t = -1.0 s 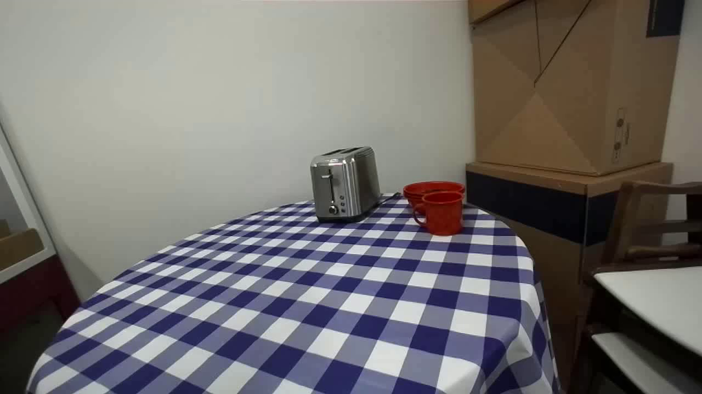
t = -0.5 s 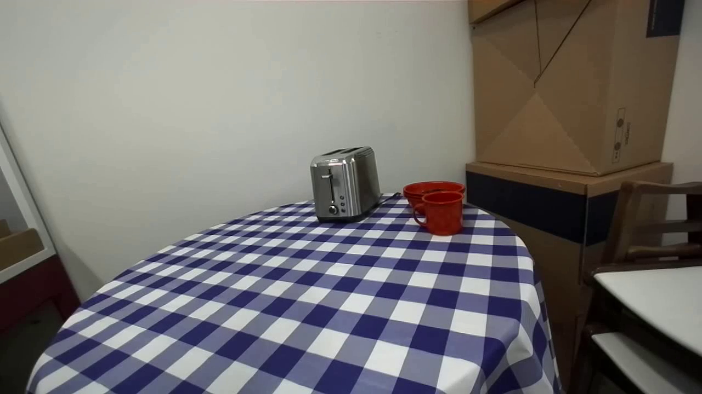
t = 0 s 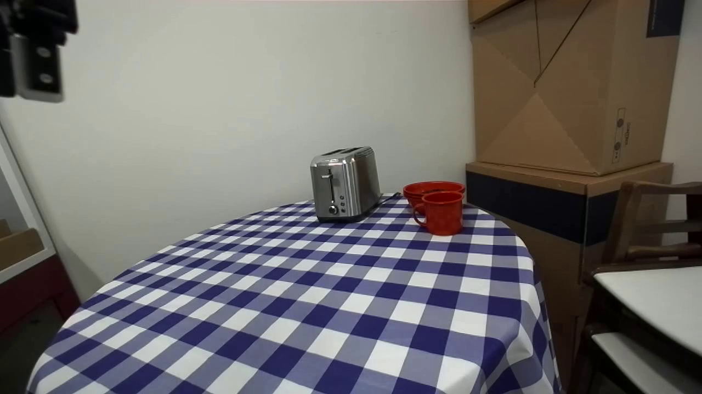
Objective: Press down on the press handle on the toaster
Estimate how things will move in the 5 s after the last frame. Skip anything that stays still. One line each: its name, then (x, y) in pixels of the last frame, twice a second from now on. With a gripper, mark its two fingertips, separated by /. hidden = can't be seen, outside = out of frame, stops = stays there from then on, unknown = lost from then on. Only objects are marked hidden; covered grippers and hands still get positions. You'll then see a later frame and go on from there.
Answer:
toaster press lever: (326, 176) (326, 176) (326, 176) (326, 176) (326, 176) (326, 177) (326, 180) (329, 197) stops
gripper: (35, 99)/outside (210, 94)/(172, 91) (277, 105)/(246, 104) (310, 124)/(291, 122) (329, 142)/(325, 142) (328, 163)/(327, 163) (326, 177)/(326, 177) (330, 200)/(330, 200) (329, 200)/(329, 200) (316, 194)/(308, 193) (302, 153)/(280, 151)

